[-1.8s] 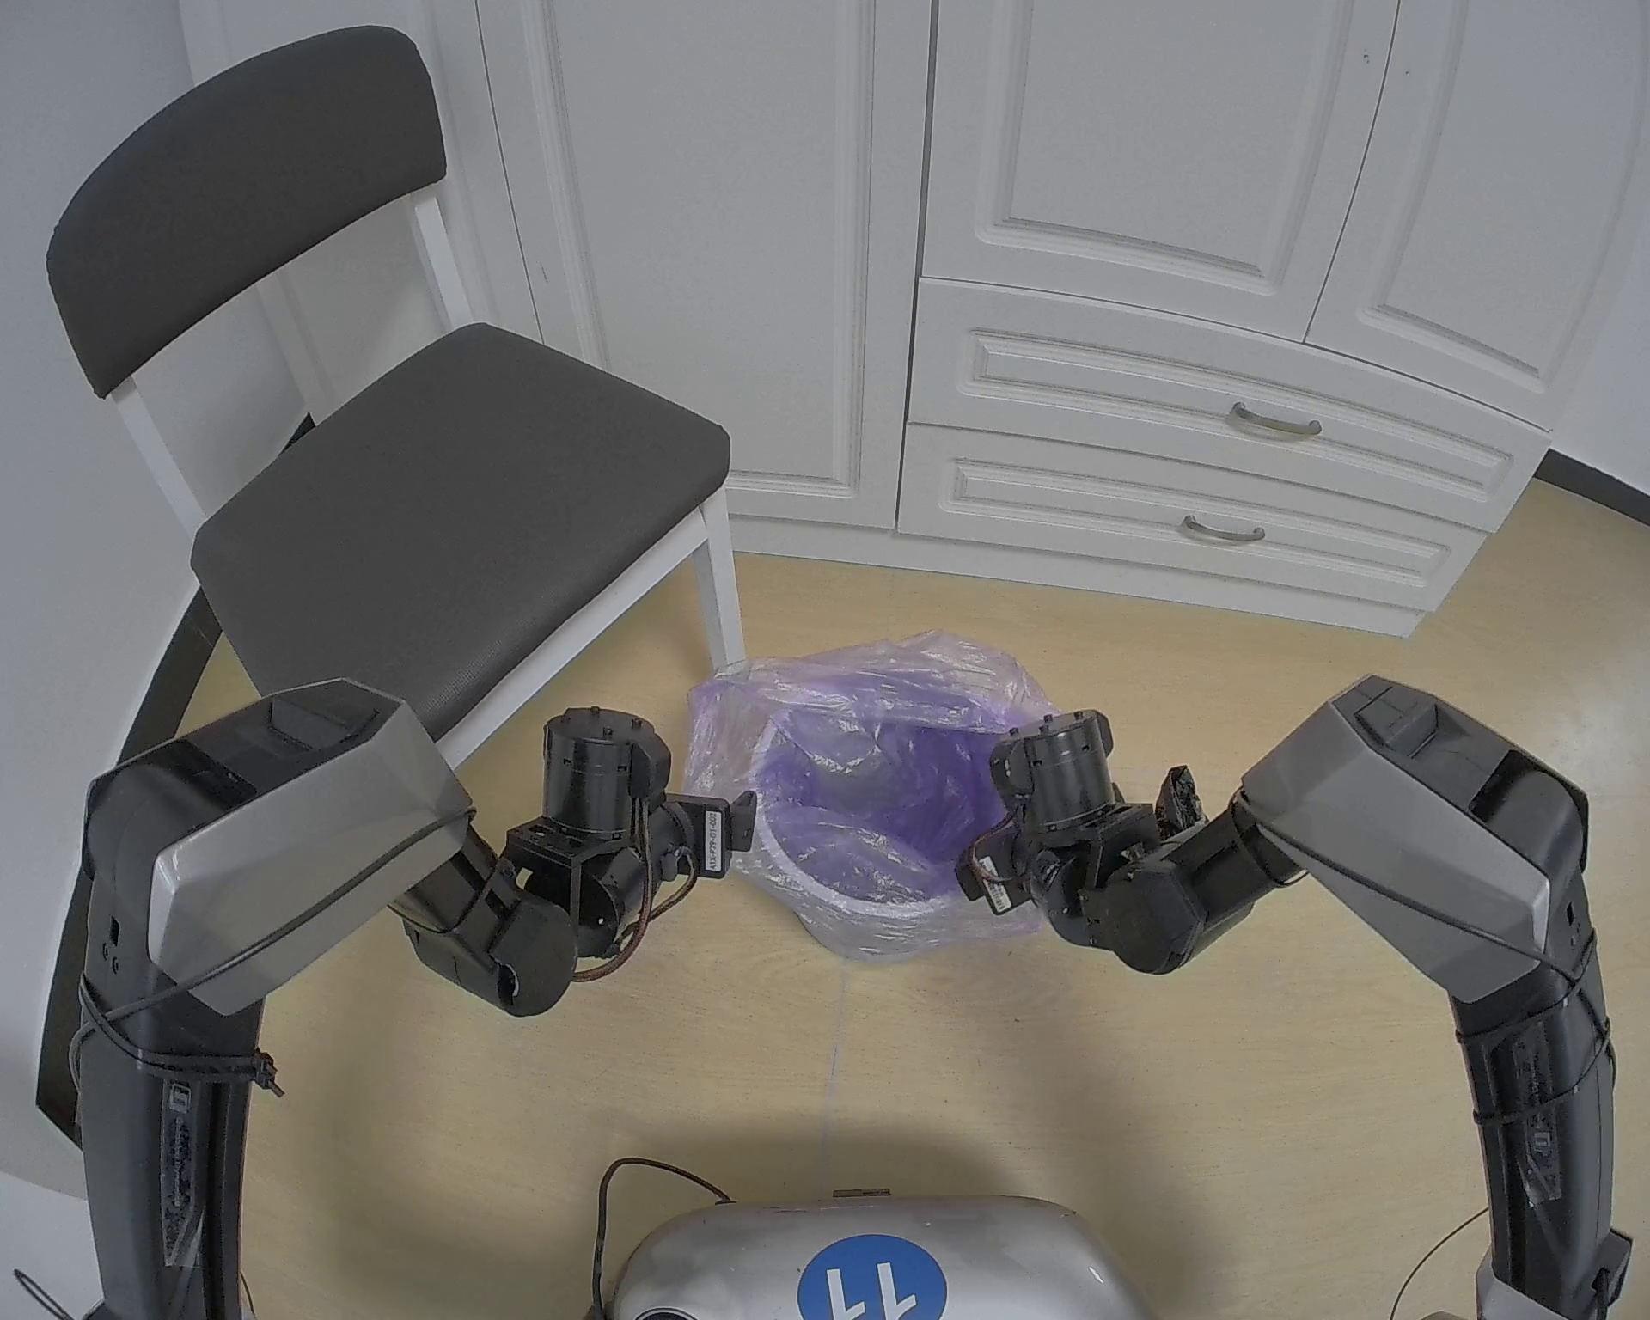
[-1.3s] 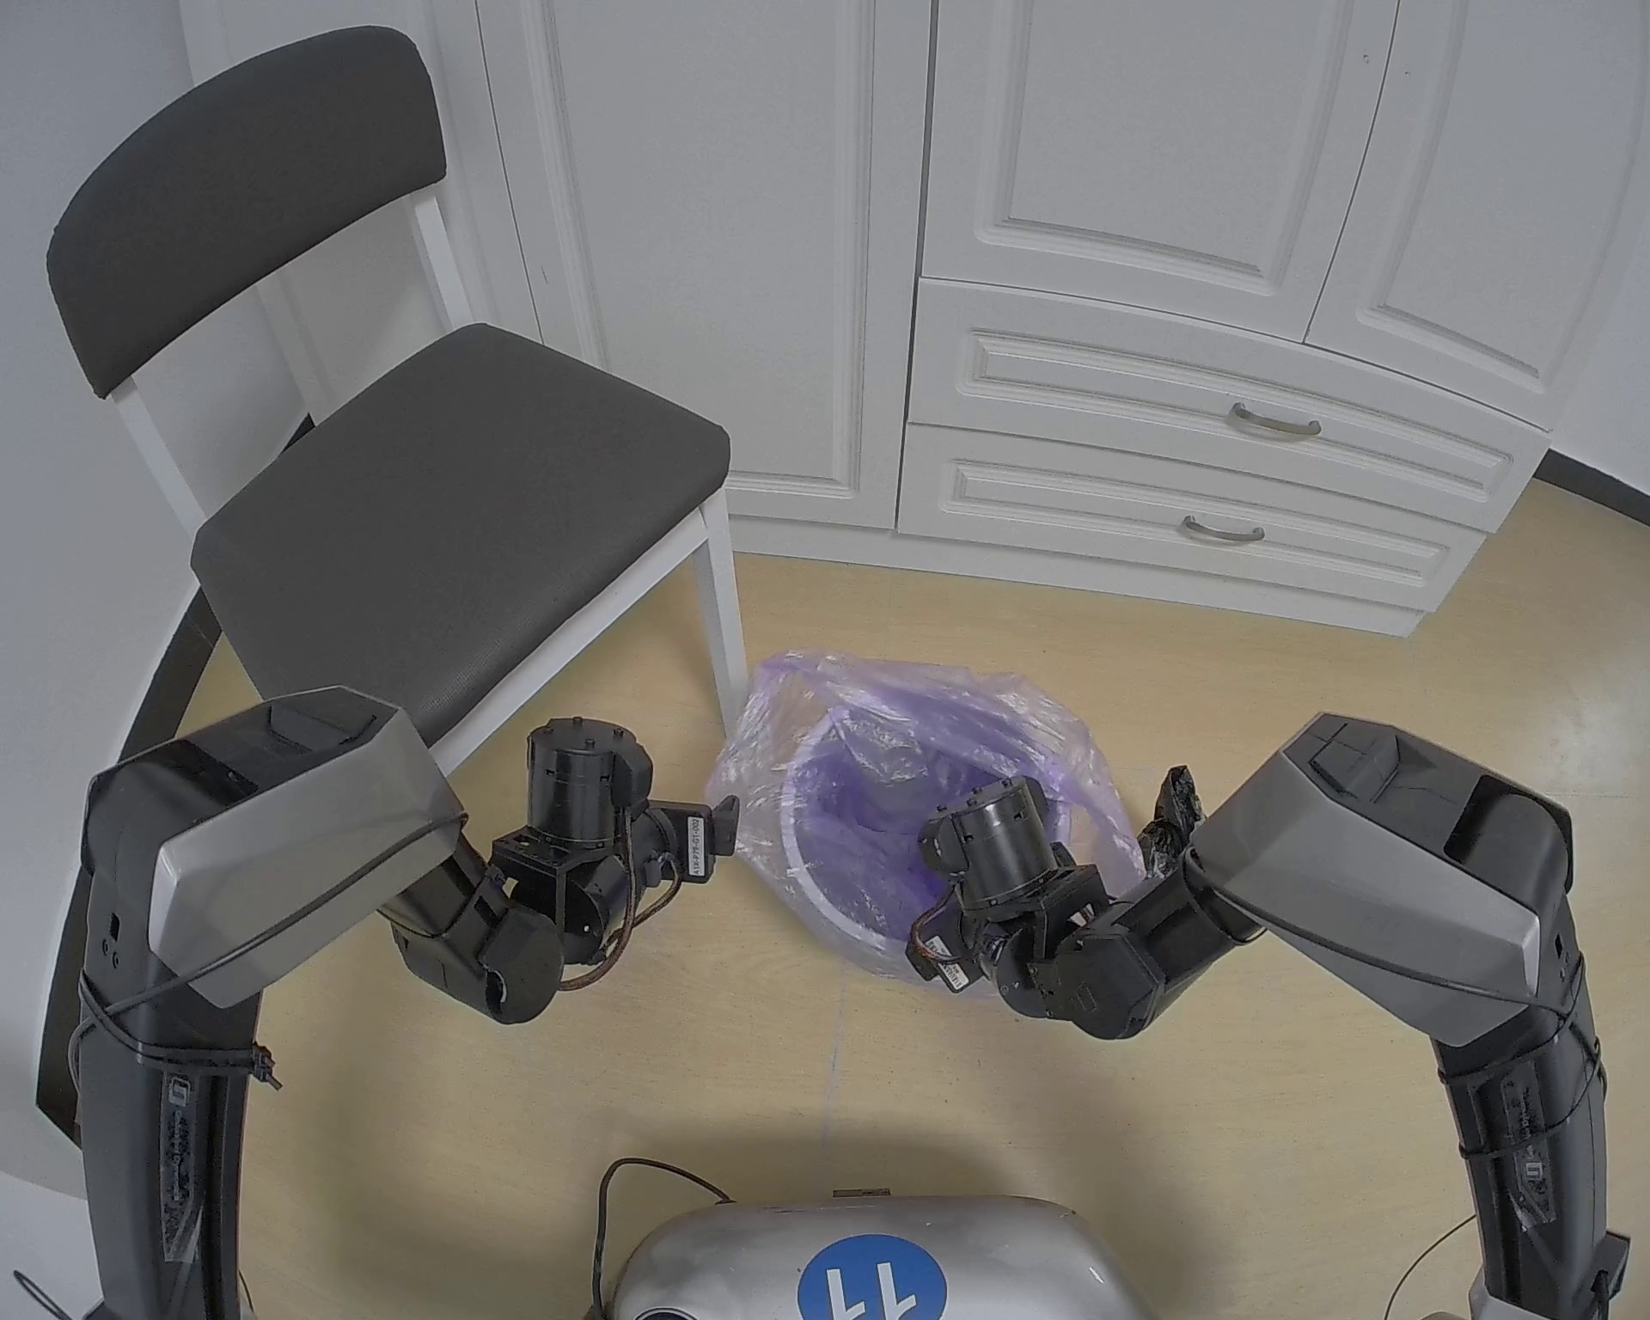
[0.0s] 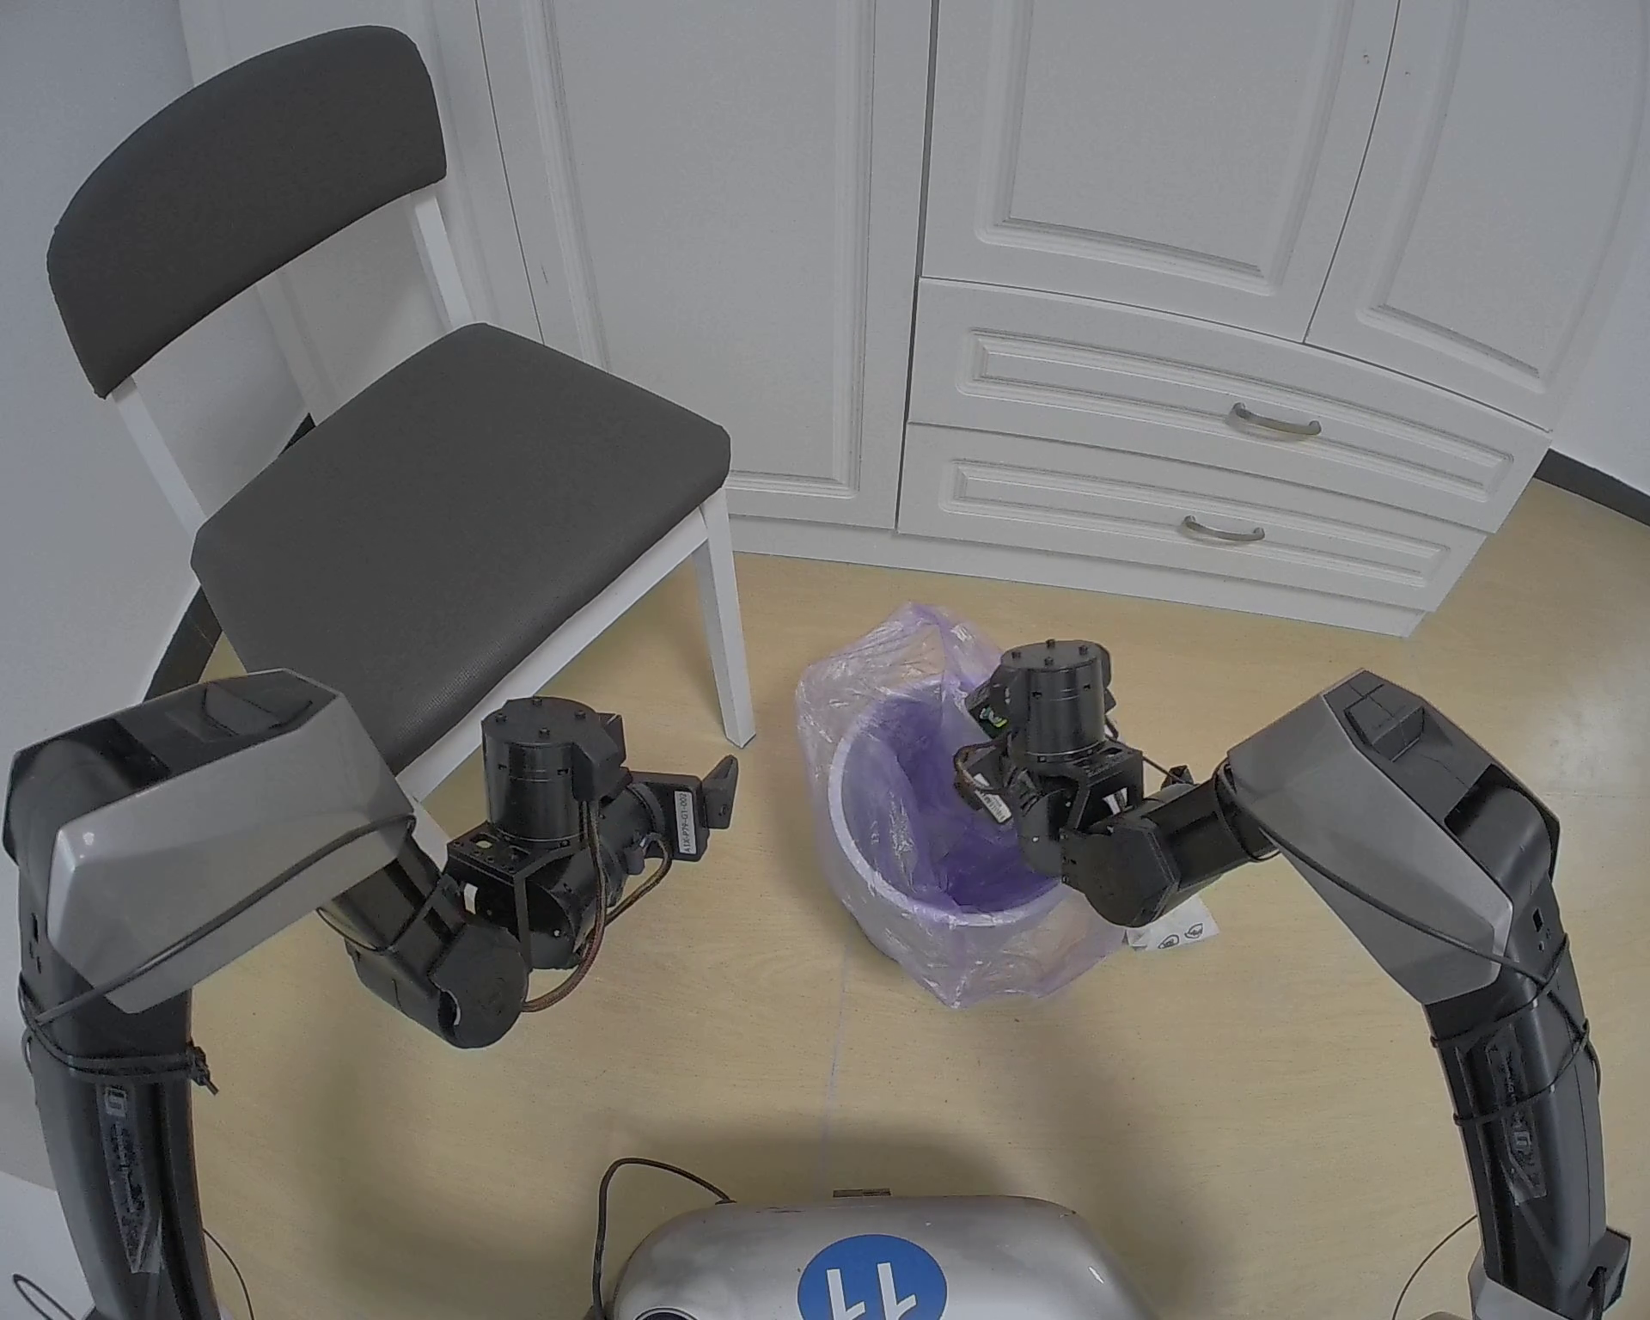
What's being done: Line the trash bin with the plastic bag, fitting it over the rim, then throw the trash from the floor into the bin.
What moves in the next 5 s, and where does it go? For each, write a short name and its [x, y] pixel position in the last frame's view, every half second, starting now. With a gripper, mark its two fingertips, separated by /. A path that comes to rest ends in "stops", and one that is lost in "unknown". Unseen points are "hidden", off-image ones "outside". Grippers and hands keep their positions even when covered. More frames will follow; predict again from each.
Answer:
robot's left gripper: [602, 753]/[728, 762] [569, 737]/[705, 745] [556, 739]/[693, 740] [551, 754]/[688, 756] [551, 752]/[687, 750] [539, 761]/[675, 758] [548, 754]/[683, 750] [596, 744]/[726, 740] [646, 746]/[774, 747] [727, 696]/[852, 703] [784, 723]/[895, 740]
robot's right gripper: [980, 749]/[1074, 676] [1098, 661]/[1184, 597] [990, 686]/[1088, 620] [1014, 767]/[1104, 696] [1077, 721]/[1169, 657] [1127, 701]/[1224, 655] [1151, 703]/[1246, 667] [1150, 741]/[1240, 709] [1133, 765]/[1221, 736] [1141, 737]/[1232, 715] [1164, 699]/[1262, 677]

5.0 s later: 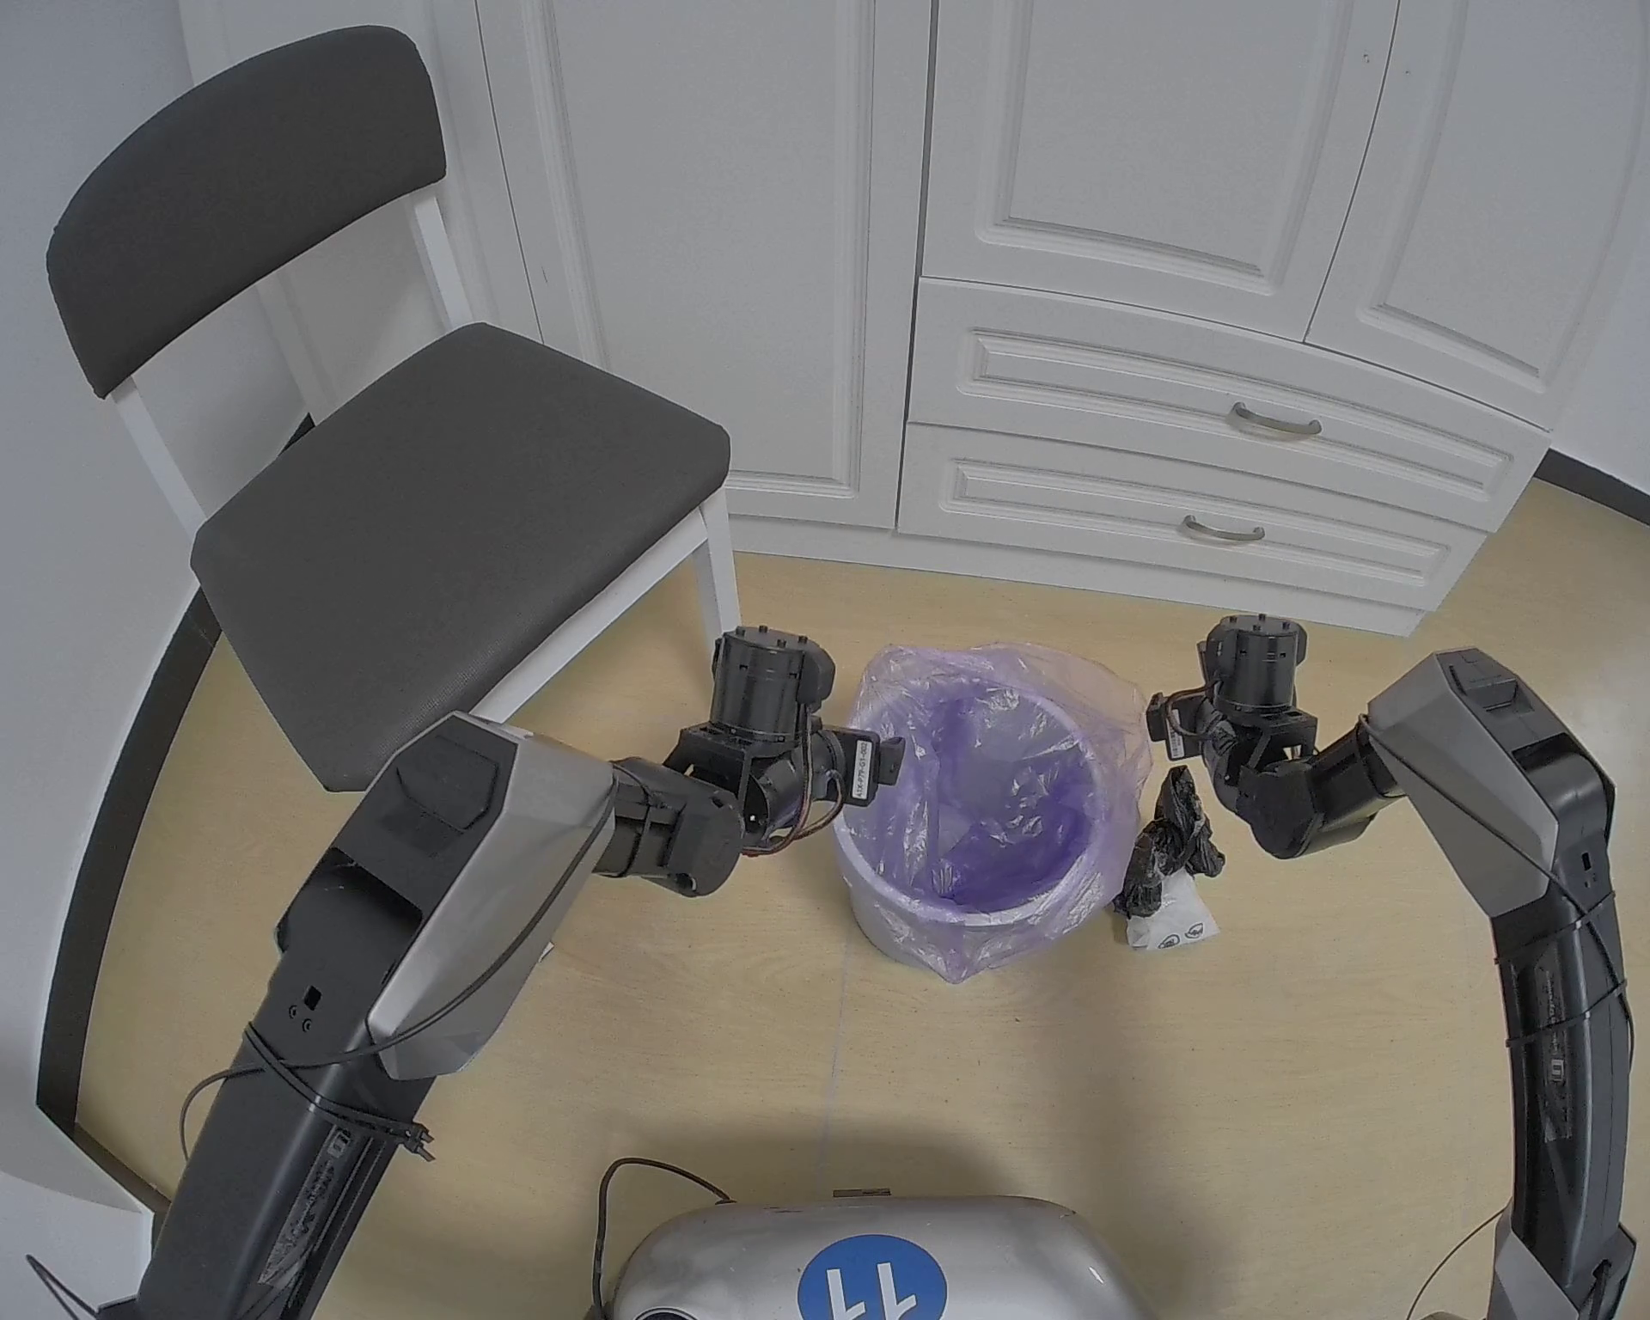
purple plastic bag: [987, 807] [987, 807] [980, 804] [972, 815] [969, 820] [966, 826] stops
robot's left gripper: [784, 723]/[895, 740] [752, 706]/[859, 709] [711, 730]/[812, 731] [730, 805]/[827, 812] [723, 821]/[820, 826] [724, 830]/[821, 836] [719, 851]/[816, 857] [706, 822]/[809, 825] [648, 856]/[766, 867] [551, 904]/[685, 927] [484, 934]/[614, 967]
robot's right gripper: [1164, 699]/[1262, 677] [1172, 674]/[1273, 652] [1156, 698]/[1259, 669] [1132, 739]/[1232, 704] [1118, 788]/[1213, 746] [1113, 835]/[1201, 792] [1103, 870]/[1188, 832] [1121, 823]/[1212, 790] [1202, 750]/[1299, 720] [1212, 781]/[1298, 767] [1153, 855]/[1230, 846]

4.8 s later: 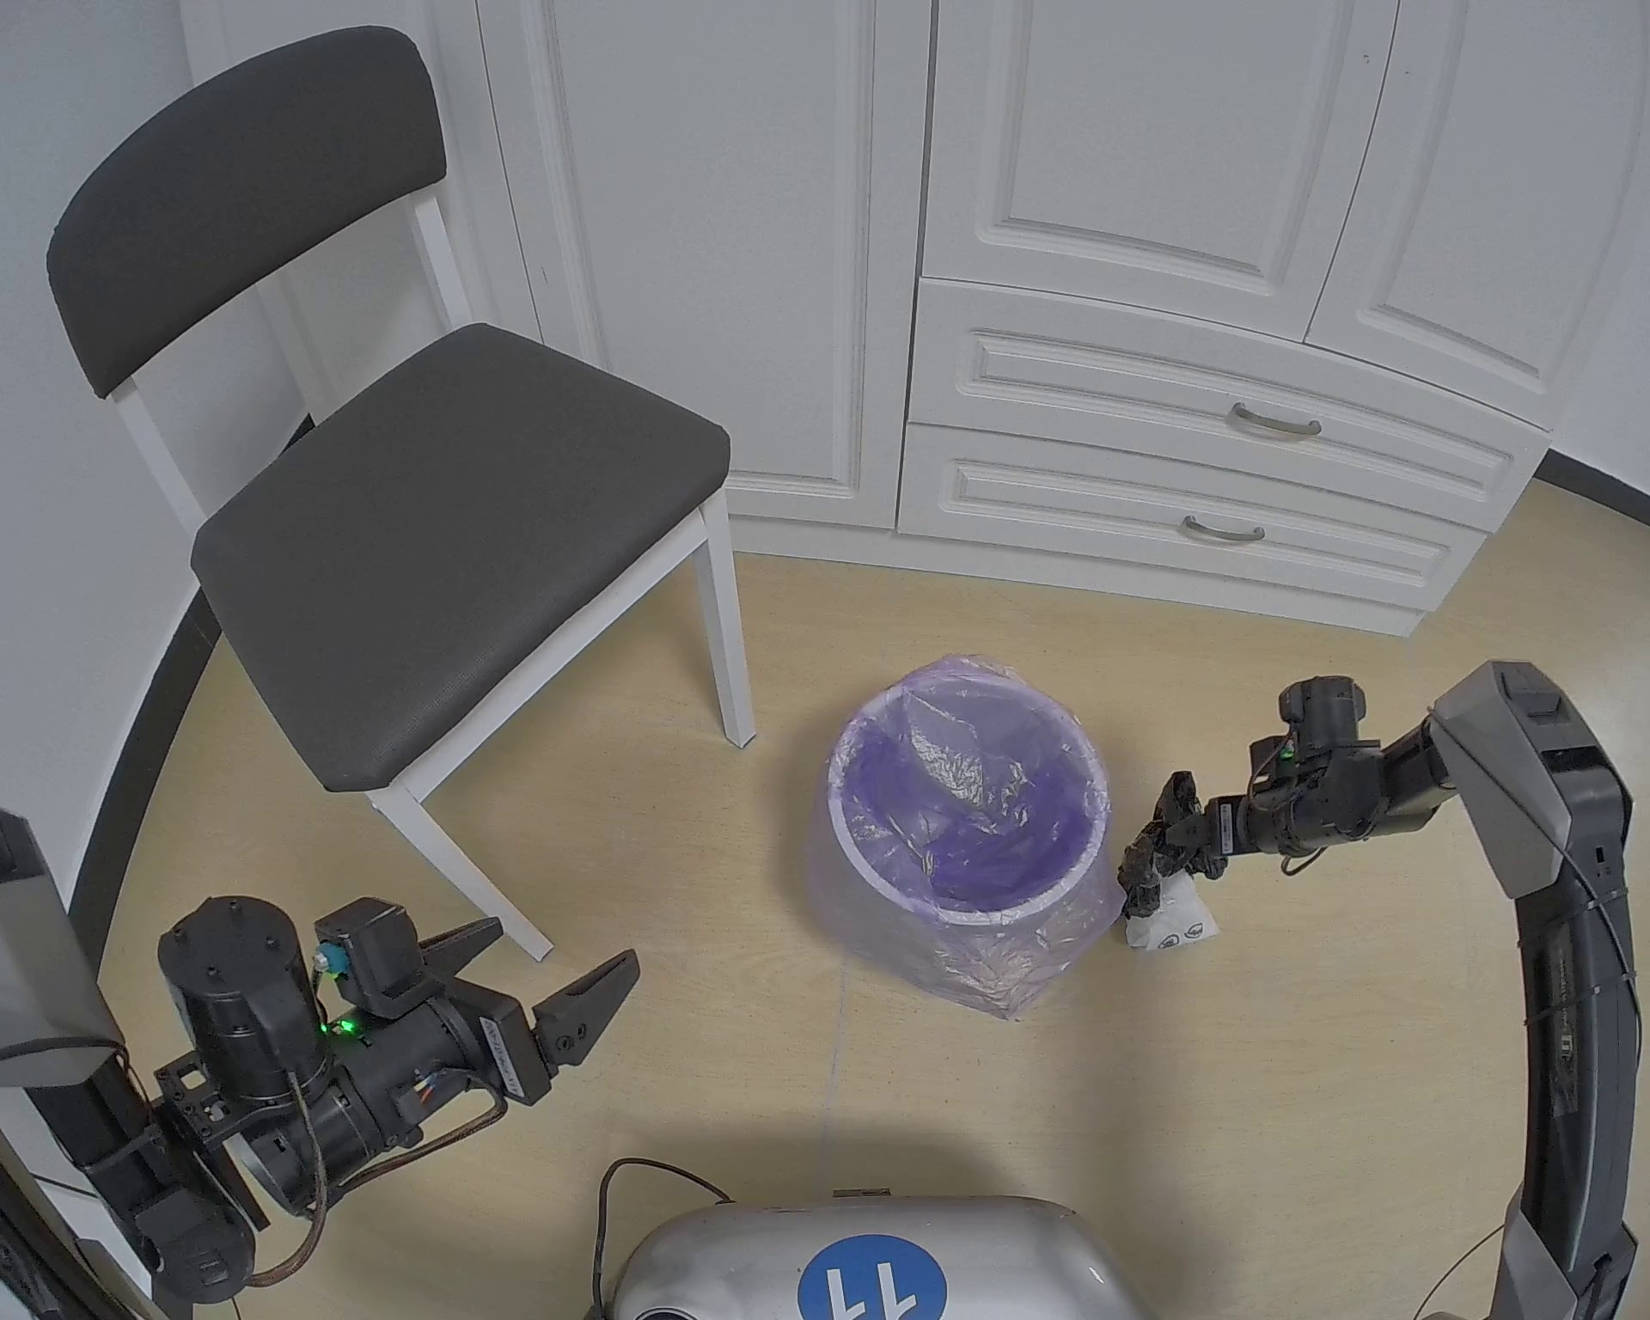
crumpled black and white trash: [1171, 864] [1168, 864] [1194, 819] [1237, 713] [1244, 583] [1144, 641] [1069, 687] [997, 694] [984, 778] [986, 756] [985, 754]
robot's left gripper: [498, 927]/[629, 959] [478, 934]/[608, 966] [469, 928]/[599, 959] [454, 900]/[585, 933] [395, 806]/[535, 857] [319, 708]/[458, 753] [291, 684]/[427, 720] [285, 681]/[419, 713] stops
robot's right gripper: [1172, 837]/[1251, 829] [1141, 848]/[1218, 846] [1202, 835]/[1207, 834] [1254, 714]/[1259, 713] [1276, 596]/[1283, 593] [1156, 656]/[1164, 654] [1093, 680]/[1101, 681] [1008, 666]/[1015, 668] [996, 774]/[1002, 776] [1002, 747]/[1008, 749] [991, 770]/[996, 772]

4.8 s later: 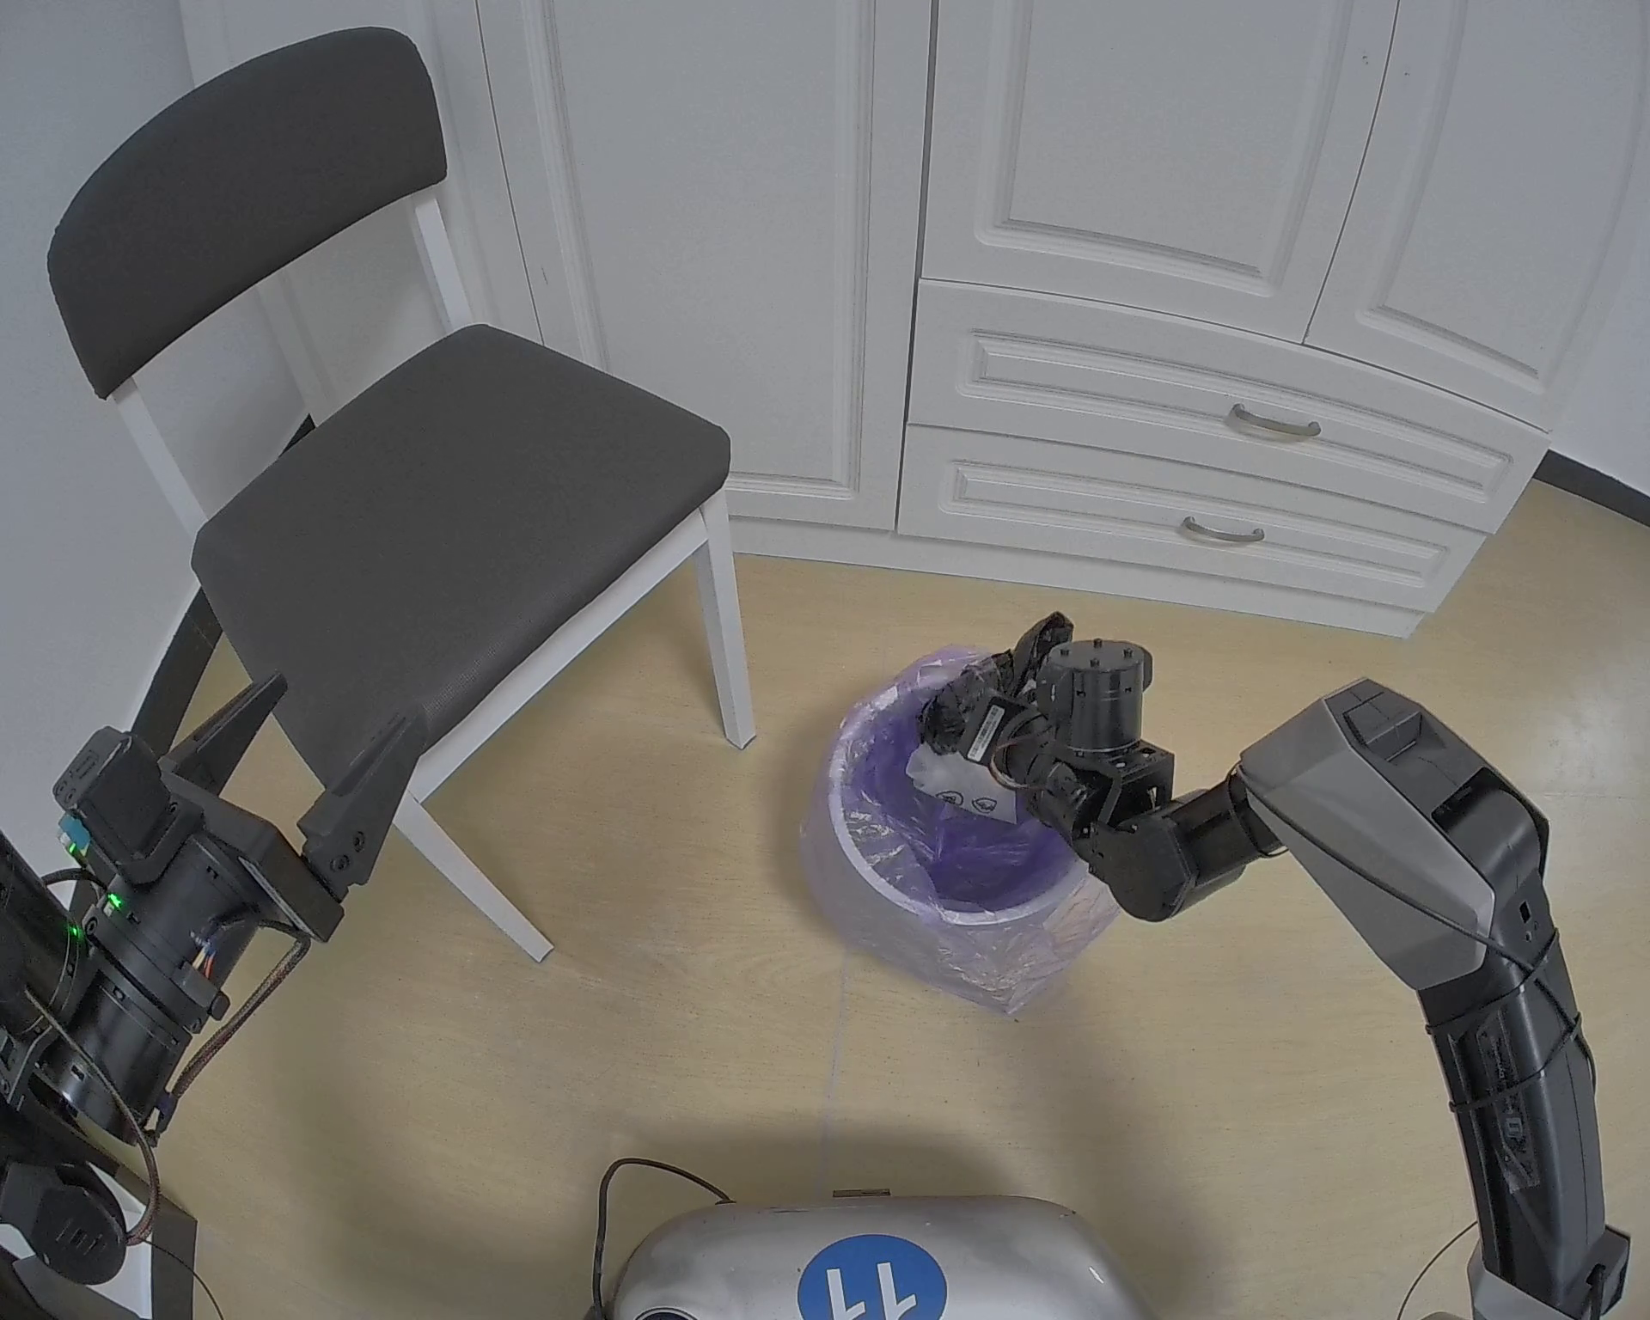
crumpled black and white trash: [987, 724] [982, 799] [987, 798] [987, 801] [979, 806] [971, 802] [964, 799] stops
robot's left gripper: [279, 682]/[412, 712] [279, 683]/[413, 715] [281, 682]/[415, 714] [284, 677]/[418, 712] [287, 679]/[421, 714] [288, 680]/[422, 716] [284, 705]/[417, 743] [205, 649]/[332, 663] [107, 517]/[223, 497] outside/[61, 422] outside
robot's right gripper: [995, 708]/[1000, 710] [986, 789]/[992, 790] [1005, 766]/[1011, 767] [994, 792]/[1000, 793] [972, 792]/[1019, 802] [953, 749]/[1059, 771] [1017, 770]/[1136, 755] [1166, 638]/[1289, 622] [1355, 427]/[1477, 448] [1648, 414]/outside outside

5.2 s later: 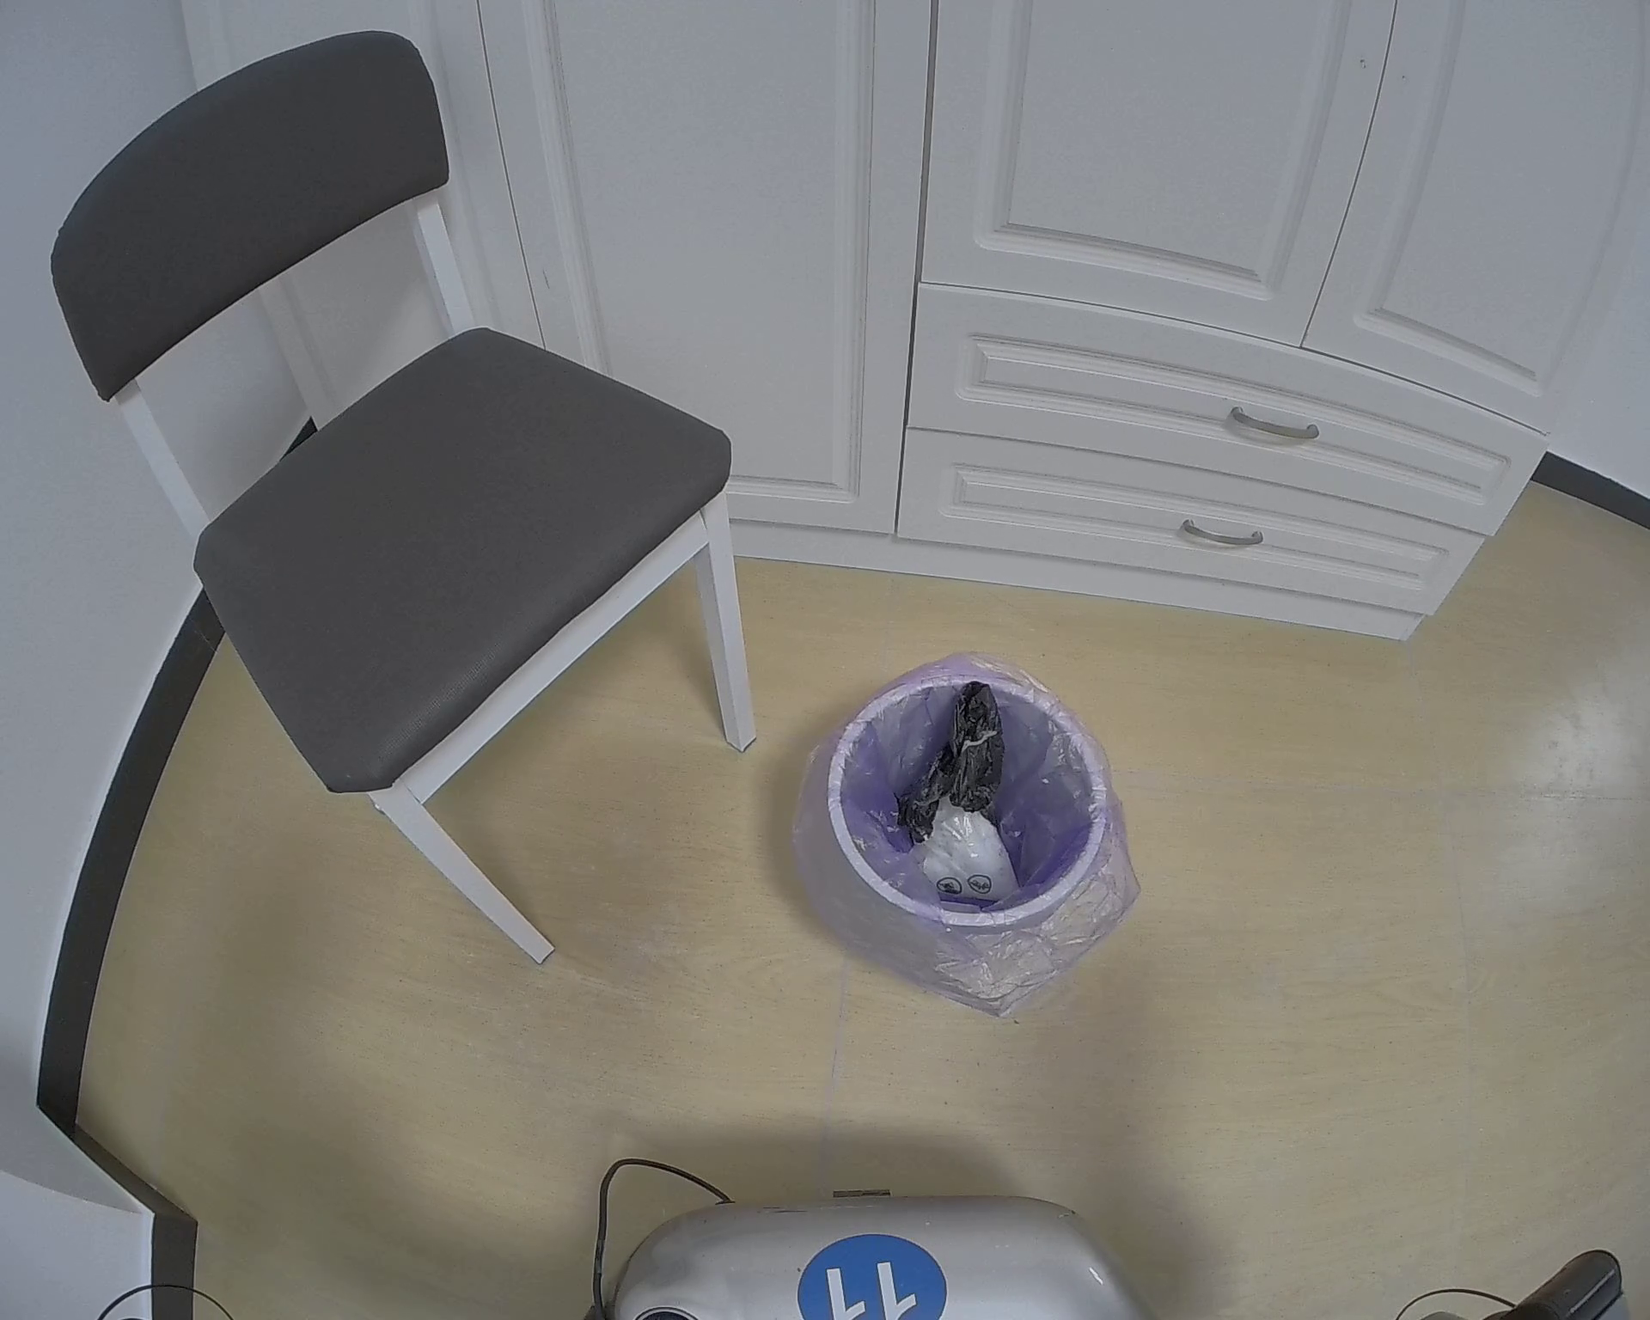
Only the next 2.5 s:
robot's left gripper: outside outside outside/[23, 1070] [41, 1091]/[138, 1123] [67, 1103]/[183, 1160] [69, 1103]/[188, 1164]
robot's right gripper: outside outside outside [1580, 1079]/outside [1521, 1141]/[1615, 1072] [1519, 1142]/[1611, 1075]

